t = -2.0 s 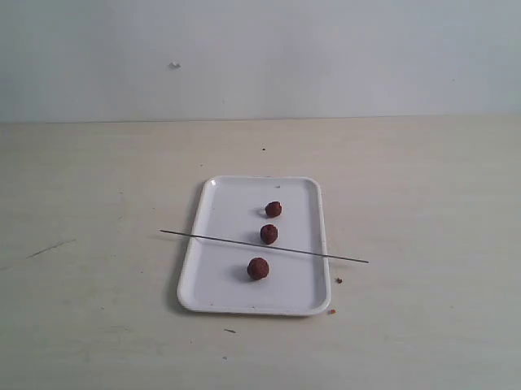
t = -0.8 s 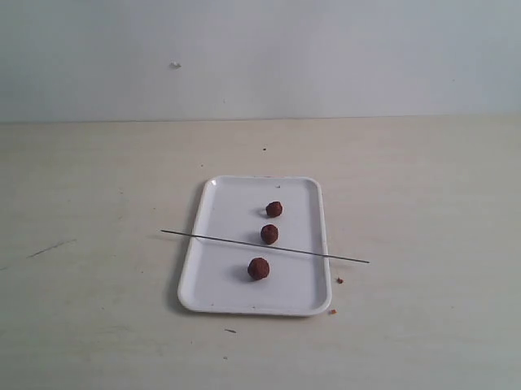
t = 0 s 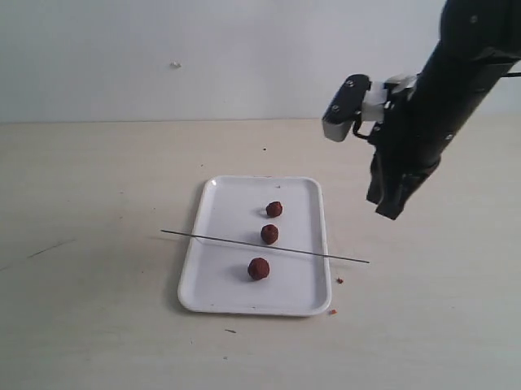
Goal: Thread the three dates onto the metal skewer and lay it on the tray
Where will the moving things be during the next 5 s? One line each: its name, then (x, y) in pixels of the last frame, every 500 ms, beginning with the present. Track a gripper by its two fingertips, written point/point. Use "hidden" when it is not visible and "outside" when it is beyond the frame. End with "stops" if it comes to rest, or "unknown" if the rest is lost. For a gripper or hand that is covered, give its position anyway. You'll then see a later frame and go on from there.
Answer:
thin metal skewer: (265, 246) (265, 246) (265, 246) (265, 246) (265, 246) (268, 238) (273, 194) (344, 158) (366, 120) (380, 100) (386, 104)
robot's left gripper: outside outside outside outside outside outside outside outside outside outside (216, 183)/(231, 184)
robot's right gripper: (376, 200)/(376, 198) (301, 242)/(303, 222) (297, 251)/(301, 228) (297, 262)/(302, 240) (298, 276)/(303, 254) (302, 265)/(302, 264) (311, 222)/(312, 220) (356, 178)/(357, 177) (383, 148)/(384, 147) (395, 124)/(397, 123) (399, 131)/(400, 130)

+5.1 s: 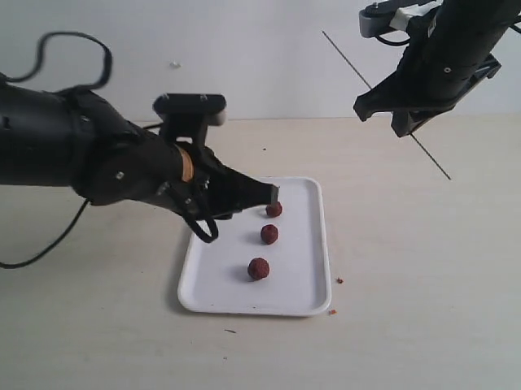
thin metal skewer: (387, 106) (380, 106) (372, 107) (367, 107) (366, 106) (365, 106) (361, 106) (357, 105) (354, 102) (354, 100) (353, 97)
dark red date: (258, 268) (258, 268) (258, 268) hidden hidden hidden hidden (230, 274) hidden hidden hidden
robot's left gripper: (231, 205)/(244, 206) (238, 249)/(274, 253) (248, 270)/(284, 270) (245, 267)/(281, 266) (245, 268)/(281, 267) (236, 268)/(274, 268) (238, 255)/(276, 259) (219, 272)/(256, 275) (219, 278)/(256, 282) (223, 276)/(259, 280) (228, 277)/(258, 280)
robot's right gripper: (398, 131)/(400, 131) (389, 133)/(391, 133) (381, 134)/(383, 134) (379, 135)/(380, 134) (378, 133)/(380, 133) (377, 134)/(378, 133) (370, 134)/(372, 134) (367, 133)/(368, 133) (365, 130)/(367, 130) stops

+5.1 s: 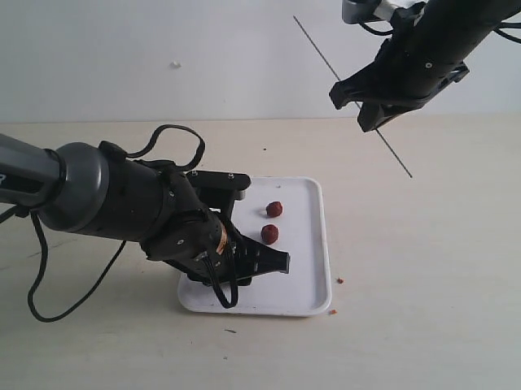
thin metal skewer: (353, 97) (353, 97) (354, 97) (353, 108) (278, 153) (233, 175) (221, 173) (204, 175) (193, 182) stops
dark red date: hidden hidden hidden (168, 199) (100, 151) (68, 126) (69, 128) (71, 130) (75, 135) (77, 139) (79, 142)
robot's left gripper: (229, 277)/(255, 280) (230, 276)/(255, 279) (233, 277)/(252, 279) (192, 204)/(211, 205) (96, 136)/(108, 126) (74, 132)/(85, 121) (73, 134)/(84, 123) (76, 134)/(87, 123) (81, 141)/(92, 129) (80, 142)/(91, 131) (81, 152)/(92, 140)
robot's right gripper: (364, 126)/(365, 126) (364, 126)/(365, 126) (364, 126)/(365, 126) (368, 131)/(369, 131) (338, 208)/(338, 207) (294, 202)/(294, 201) (265, 201)/(265, 199) (258, 211)/(258, 209) (253, 215)/(253, 214) (260, 219)/(261, 217) (260, 214)/(261, 213)

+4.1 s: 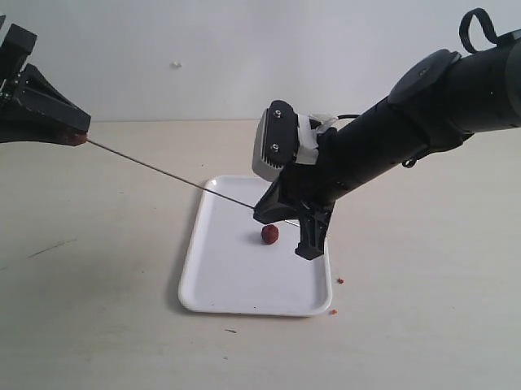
thin metal skewer: (192, 184) (193, 184) (193, 184) (194, 184) (194, 184) (195, 185) (195, 185) (196, 182) (195, 175) (194, 167) (236, 156)
dark red date: (76, 136) (77, 139) (79, 142) (81, 145) (85, 146) (89, 147) (94, 147) (112, 148) (122, 142) (127, 131) (182, 117)
robot's left gripper: (81, 141)/(92, 129) (80, 142)/(91, 131) (81, 159)/(92, 148) (86, 152)/(97, 140) (85, 152)/(96, 141) (86, 149)/(96, 138) (100, 152)/(111, 141) (108, 151)/(119, 141) (129, 148)/(140, 137) (125, 151)/(145, 131) (116, 143)/(148, 117)
robot's right gripper: (256, 218)/(257, 217) (261, 216)/(261, 215) (260, 214)/(260, 213) (261, 217)/(261, 215) (261, 219)/(261, 218) (261, 219)/(261, 218) (261, 219)/(261, 218) (258, 217)/(258, 215) (247, 208)/(248, 207) (243, 206)/(244, 204) (254, 185)/(255, 184)

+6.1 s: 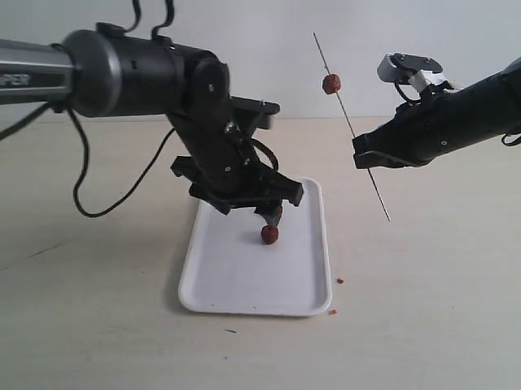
thin metal skewer: (352, 128) (352, 128) (352, 128) (352, 128) (350, 138) (329, 175) (323, 184) (308, 175) stops
dark red date: (331, 85) (331, 85) (331, 85) (331, 85) (324, 97) (286, 142) (282, 157) (272, 151) stops
dark red date: (269, 234) (269, 234) (269, 234) (261, 236) hidden (219, 129) (210, 109) (208, 100) (209, 99) stops
robot's left gripper: (231, 210)/(277, 223) (249, 219)/(294, 232) (251, 228)/(290, 238) (255, 237)/(273, 242) (237, 202)/(251, 207) (220, 131)/(233, 127) (206, 108)/(218, 101) (210, 105)/(222, 97) (213, 103)/(224, 95) stops
robot's right gripper: (356, 162)/(358, 161) (357, 162)/(358, 162) (356, 162)/(357, 162) (356, 162)/(357, 162) (358, 174)/(359, 174) (352, 210)/(353, 209) (350, 216)/(350, 215) (338, 213)/(338, 213) stops

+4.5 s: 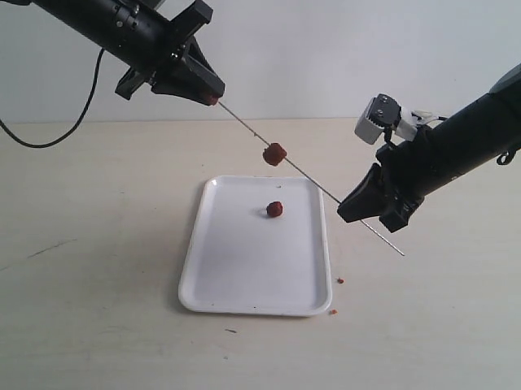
thin metal skewer: (309, 177) (306, 174) (304, 170) (302, 161) (301, 152) (318, 136) (333, 136) (346, 138) (353, 138) stops
dark red date: (274, 154) (273, 151) (272, 147) (266, 130) (279, 126) (309, 127) (326, 129) (340, 132) (348, 133) stops
dark red date: (210, 97) (211, 96) (217, 94) (251, 112) (265, 106) (293, 97) (310, 98) (325, 100) (333, 100) stops
robot's left gripper: (213, 101)/(224, 93) (212, 101)/(224, 93) (222, 101)/(233, 92) (255, 120)/(267, 112) (251, 127)/(282, 108) (248, 129)/(286, 109) (252, 159)/(292, 176) (258, 172)/(285, 202) (281, 194)/(285, 234) (281, 190)/(285, 230) (275, 194)/(282, 229)
robot's right gripper: (340, 216)/(341, 215) (338, 213)/(338, 212) (334, 211)/(335, 210) (324, 198)/(325, 197) (315, 185)/(316, 184) (327, 174)/(328, 174) (353, 174)/(355, 174) (356, 173)/(357, 172) stops

